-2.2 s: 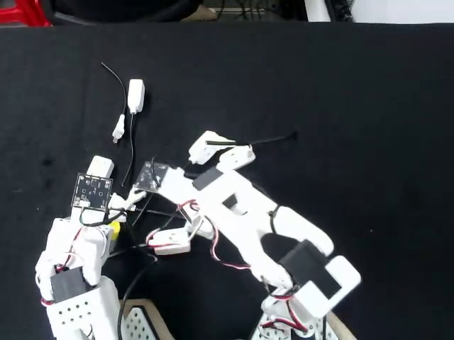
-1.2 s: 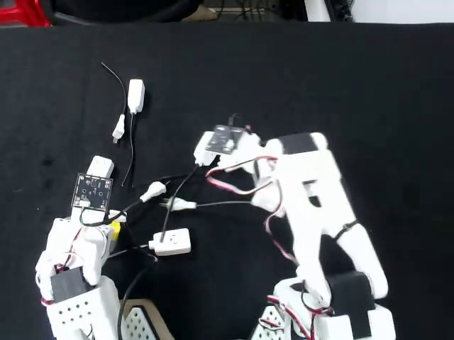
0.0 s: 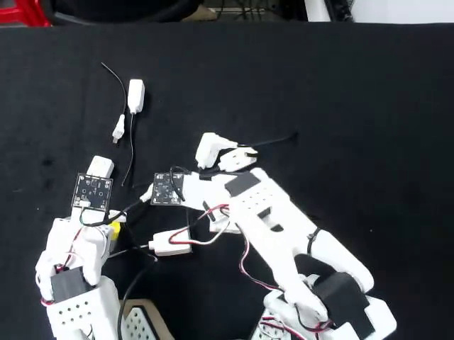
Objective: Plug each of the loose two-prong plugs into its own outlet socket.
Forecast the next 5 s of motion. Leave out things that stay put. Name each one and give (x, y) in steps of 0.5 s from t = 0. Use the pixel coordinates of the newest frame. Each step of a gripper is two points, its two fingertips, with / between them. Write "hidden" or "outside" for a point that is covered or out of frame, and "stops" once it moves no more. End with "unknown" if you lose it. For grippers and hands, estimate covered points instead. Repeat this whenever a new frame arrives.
white outlet socket with black cord: (171, 242) (171, 242) (173, 242) (177, 242) hidden hidden hidden (151, 254) (157, 252) (158, 247) (148, 228)
white socket with inserted plug: (238, 159) (238, 159) (238, 159) (239, 161) (244, 169) (245, 173) stops
left gripper: (106, 210)/(113, 212) (111, 211)/(118, 213) (136, 219)/(142, 225) (169, 232)/(172, 247) (156, 228)/(159, 253) (149, 220)/(155, 243) (145, 217)/(151, 236) (144, 235)/(155, 254) (147, 235)/(180, 268) (138, 231)/(169, 260) (130, 214)/(158, 236)
right gripper: (213, 219)/(214, 200) (219, 215)/(221, 200) (244, 203)/(249, 192) (275, 191)/(283, 181) (275, 190)/(283, 180) (273, 188)/(281, 178) stops

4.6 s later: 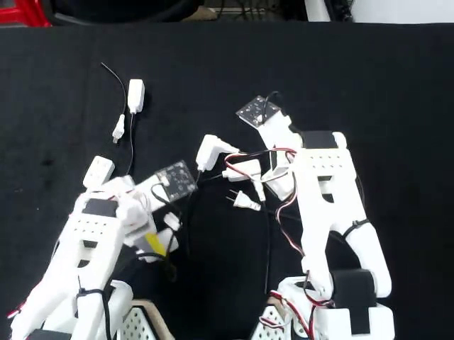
white two-prong plug with black cord: (245, 201) (245, 201) (245, 201) hidden hidden hidden hidden hidden hidden (221, 241) (215, 236)
white outlet socket with black cord: (157, 246) (146, 223) (150, 227) stops
left gripper: (136, 230)/(165, 258) (128, 210)/(157, 231) (128, 214)/(167, 239) (125, 215)/(153, 230) (120, 219)/(133, 227) (120, 219)/(130, 225) (116, 217)/(124, 221) (107, 219)/(115, 223) stops
right gripper: (272, 187)/(280, 177) (272, 187)/(280, 177) (272, 187)/(280, 177) (248, 204)/(257, 187) (238, 211)/(246, 193) (239, 209)/(245, 196) (230, 215)/(232, 204) (214, 227)/(213, 216) (204, 219)/(201, 208) (225, 241)/(220, 231) (221, 236)/(217, 229)

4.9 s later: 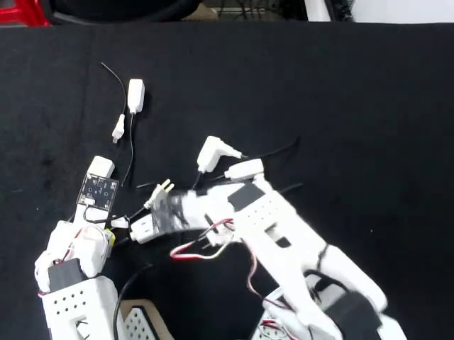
white two-prong plug with black cord: (215, 237) (214, 236) (213, 235) (209, 233) (206, 229) hidden hidden (231, 229) (231, 231) hidden hidden
white socket with inserted plug: (216, 153) (216, 153) (216, 153) (216, 153) hidden (206, 147) (210, 149) (215, 150) stops
left gripper: (107, 222)/(114, 226) (107, 222)/(114, 226) (107, 222)/(114, 226) (107, 222)/(114, 226) (107, 222)/(114, 226) (107, 222)/(114, 226) (107, 222)/(114, 226) (107, 222)/(114, 226) (106, 221)/(113, 224) (104, 216)/(111, 219) (114, 202)/(121, 205)
right gripper: (222, 237)/(216, 228) (218, 233)/(219, 230) (213, 228)/(222, 233) (206, 226)/(217, 228) (204, 217)/(214, 213) (210, 212)/(218, 204) (217, 220)/(225, 211) (223, 227)/(232, 219) (216, 221)/(226, 214) (192, 196)/(201, 188) (174, 172)/(184, 165)

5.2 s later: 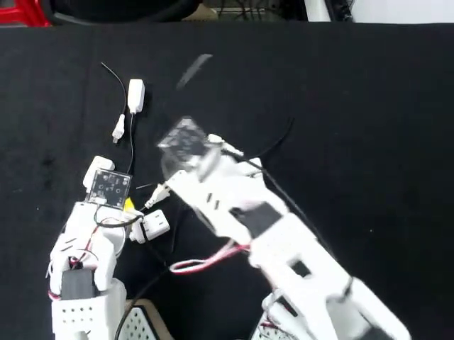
white two-prong plug with black cord: hidden (184, 156) (162, 183) (161, 191) hidden hidden hidden hidden hidden hidden hidden
white outlet socket with black cord: (150, 227) (150, 227) (150, 227) (150, 227) (150, 227) (150, 227) (148, 228) (142, 232) (141, 239) (142, 246) (146, 243)
left gripper: (121, 195)/(129, 197) (141, 180)/(149, 183) (144, 174)/(153, 177) (132, 175)/(140, 178) (99, 188)/(107, 189) (67, 200)/(75, 200) (40, 210)/(48, 208) (42, 210)/(49, 208) (43, 210)/(51, 208) (47, 209)/(55, 207) (57, 205)/(65, 204)
right gripper: (169, 162)/(179, 156) (172, 154)/(187, 145) (152, 184)/(165, 171) (153, 191)/(164, 182) (154, 200)/(165, 190) (156, 208)/(165, 199) (155, 216)/(164, 207) (145, 223)/(153, 213) (140, 230)/(149, 221) (140, 236)/(148, 227) (143, 228)/(152, 217)

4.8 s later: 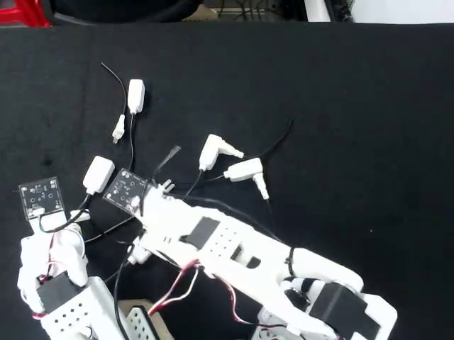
white two-prong plug with black cord: hidden hidden (156, 196) (152, 178) (160, 183) (158, 190) (156, 197) (160, 197) (165, 195) stops
white outlet socket with black cord: (143, 246) (149, 239) (155, 231) stops
left gripper: (53, 206)/(61, 205) (63, 204)/(71, 203) (72, 202)/(80, 202) (102, 191)/(110, 193) (132, 185)/(151, 203) (127, 183)/(146, 194) (122, 182)/(140, 186) (127, 184)/(146, 190) (135, 187)/(152, 195) (139, 189)/(156, 196) (143, 189)/(158, 202)
right gripper: (142, 234)/(150, 225) (146, 217)/(155, 207) (150, 200)/(160, 189) (142, 178)/(157, 169) (151, 186)/(162, 174) (148, 192)/(161, 181) (145, 199)/(159, 188) (150, 199)/(164, 189) (155, 198)/(170, 187) (158, 196)/(175, 185) (157, 200)/(174, 188)

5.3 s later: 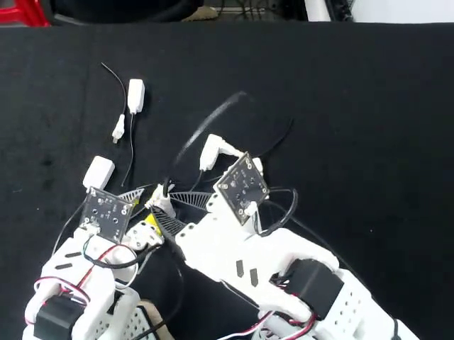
white outlet socket with black cord: (155, 231) (155, 231) (155, 231) (155, 231) (155, 231) (154, 235) (152, 237) (159, 228) (177, 205) hidden hidden
left gripper: (144, 188)/(157, 210) (129, 188)/(140, 198) (115, 188)/(124, 190) (102, 193)/(110, 195) (89, 199)/(97, 200) stops
right gripper: (151, 207)/(169, 194) (153, 206)/(168, 193) (155, 206)/(168, 193) (155, 213)/(167, 201) (155, 220)/(166, 209) (155, 225)/(165, 215) (151, 230)/(161, 219) (156, 223)/(166, 213) (173, 202)/(183, 192) (188, 179)/(197, 168) (199, 157)/(207, 146)

